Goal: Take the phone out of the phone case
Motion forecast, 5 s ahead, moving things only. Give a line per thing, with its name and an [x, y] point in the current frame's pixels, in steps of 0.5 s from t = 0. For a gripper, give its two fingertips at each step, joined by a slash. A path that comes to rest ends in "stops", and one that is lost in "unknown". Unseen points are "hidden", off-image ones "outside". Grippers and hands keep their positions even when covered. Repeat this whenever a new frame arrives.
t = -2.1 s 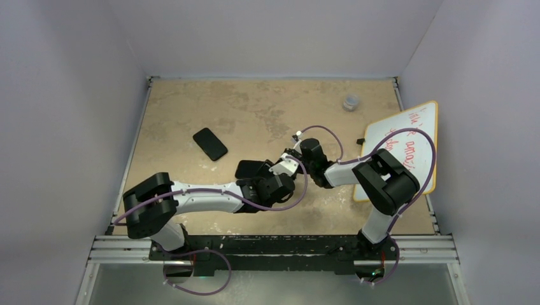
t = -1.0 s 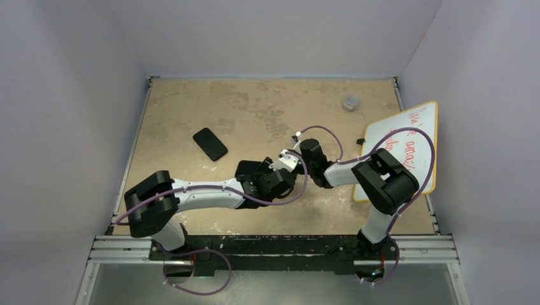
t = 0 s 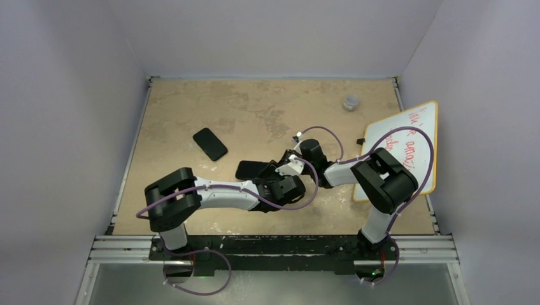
phone with purple edge: [256, 170] [256, 169] [256, 168] [255, 169] [255, 173] [257, 172] [259, 169] [265, 169] [268, 165] stops
black phone case with camera cutout: [256, 170] [256, 169] [256, 168] [256, 169] [259, 170] [270, 161] [295, 149] stops
robot's left gripper: [262, 170]/[270, 176] [264, 170]/[270, 173] [265, 169]/[268, 171] [257, 165]/[261, 167] [265, 161]/[268, 162] [265, 160]/[268, 161] [264, 165]/[267, 167] [274, 167]/[276, 169] [282, 171]/[283, 174] [286, 172]/[287, 176] [288, 174]/[292, 184]
robot's right gripper: [266, 175]/[267, 176] [266, 173]/[267, 174] [265, 171]/[266, 172] [263, 173]/[264, 174] [265, 177]/[266, 178] [281, 160]/[282, 161] [304, 153]/[308, 157] [312, 152]/[324, 162] [320, 148]/[333, 155] [326, 147]/[340, 154] [329, 146]/[344, 154]

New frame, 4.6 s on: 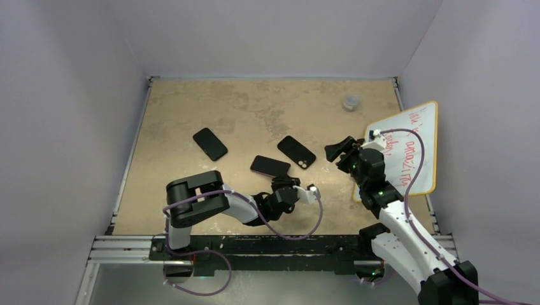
black phone in black case: [210, 144] [210, 144] [210, 144] [210, 144] [210, 144] [210, 144] [210, 144] [210, 144] [210, 144] [209, 146] [211, 155]
robot's left gripper: [287, 172]/[288, 177] [287, 173]/[293, 186] [265, 156]/[286, 169] [227, 154]/[251, 150] [202, 141]/[222, 129] [197, 143]/[216, 131] [197, 146]/[216, 134] [195, 146]/[214, 134] [198, 149]/[215, 135] [201, 150]/[214, 138] [201, 159]/[216, 148]
robot's right gripper: [327, 147]/[341, 154] [329, 146]/[344, 155] [330, 151]/[350, 157] [330, 155]/[350, 161] [329, 155]/[350, 161] [328, 156]/[349, 161] [328, 156]/[349, 161] [329, 156]/[350, 161] [329, 155]/[350, 161] [324, 156]/[345, 160] [311, 161]/[329, 160]

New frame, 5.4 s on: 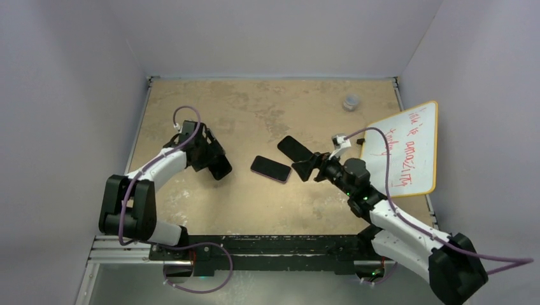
black phone in black case: [216, 161] [225, 163] [235, 164] [239, 163] [247, 160] [257, 155] [252, 157] [249, 161] [245, 160] [238, 156] [236, 154]
robot's left gripper: [208, 164]/[223, 152] [218, 165]/[231, 155] [228, 165]/[242, 158] [231, 164]/[244, 157] [232, 156]/[245, 152] [234, 153]/[245, 152] [243, 157]/[248, 157] [247, 156]/[248, 157] [243, 159]/[244, 159] [234, 151]/[234, 150] [230, 148]/[230, 147]
robot's right gripper: [292, 164]/[309, 160] [252, 182]/[267, 175] [235, 178]/[249, 173] [243, 172]/[244, 172] [256, 169]/[257, 169] [265, 165]/[266, 165] [261, 167]/[261, 167] [257, 169]/[257, 169] [257, 168]/[258, 166] [254, 172]/[257, 169] [247, 179]/[250, 175]

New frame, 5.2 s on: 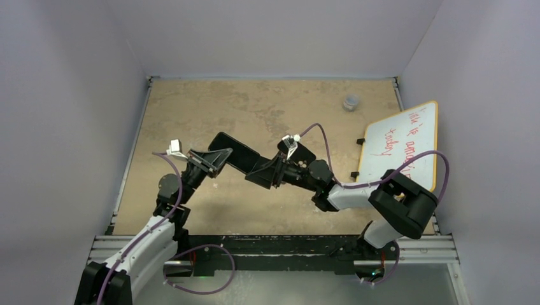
robot's right gripper: [245, 176]/[248, 172] [243, 173]/[244, 171] [244, 172]/[245, 170] [246, 178]/[247, 177] [251, 173]/[254, 167] [251, 185]/[255, 173] [252, 180]/[255, 170] [253, 178]/[253, 176] [251, 185]/[253, 172] [252, 184]/[254, 172] [251, 178]/[252, 172]

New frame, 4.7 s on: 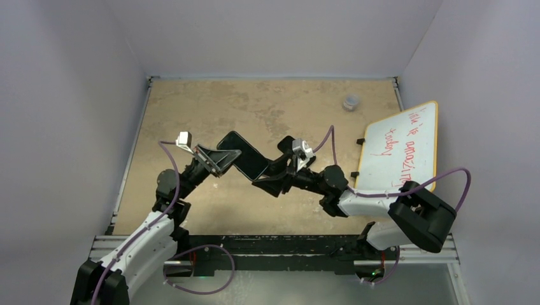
black phone in black case: [243, 156] [241, 155] [241, 154] [240, 153] [246, 155] [246, 159] [246, 163] stops
robot's left gripper: [240, 151]/[240, 151] [240, 151]/[239, 151] [240, 151]/[240, 150] [238, 149]/[238, 148] [245, 151]/[246, 150] [246, 154]/[247, 155] [246, 158]/[247, 159] stops
robot's right gripper: [252, 181]/[254, 170] [250, 179]/[251, 174] [250, 179]/[252, 174] [251, 174]/[253, 171] [272, 178]/[277, 164] [270, 188]/[271, 172] [262, 191]/[261, 180] [260, 189]/[259, 181] [259, 188]/[259, 185] stops

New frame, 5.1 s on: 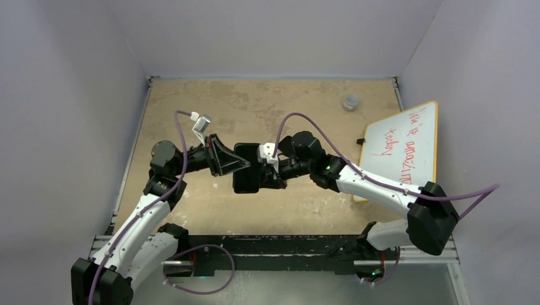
black phone in black case: [246, 168] [248, 164] [249, 168] [249, 165] [245, 159] [244, 155] [262, 189] [260, 179] [257, 169] stops
robot's left gripper: [250, 162]/[250, 163] [250, 157]/[250, 158] [251, 162]/[252, 162] [250, 160]/[251, 160] [246, 154]/[246, 154] [245, 152]/[245, 152] [265, 181]/[264, 182] [262, 172]/[262, 172] [258, 162]/[259, 162] stops
robot's right gripper: [254, 185]/[254, 183] [256, 182]/[256, 181] [260, 189]/[261, 186] [260, 187]/[261, 184] [258, 180]/[260, 175] [259, 174]/[260, 172] [264, 149]/[265, 148] [277, 161]/[286, 151] [272, 189]/[278, 174] [269, 197]/[271, 181] [267, 194]/[267, 184]

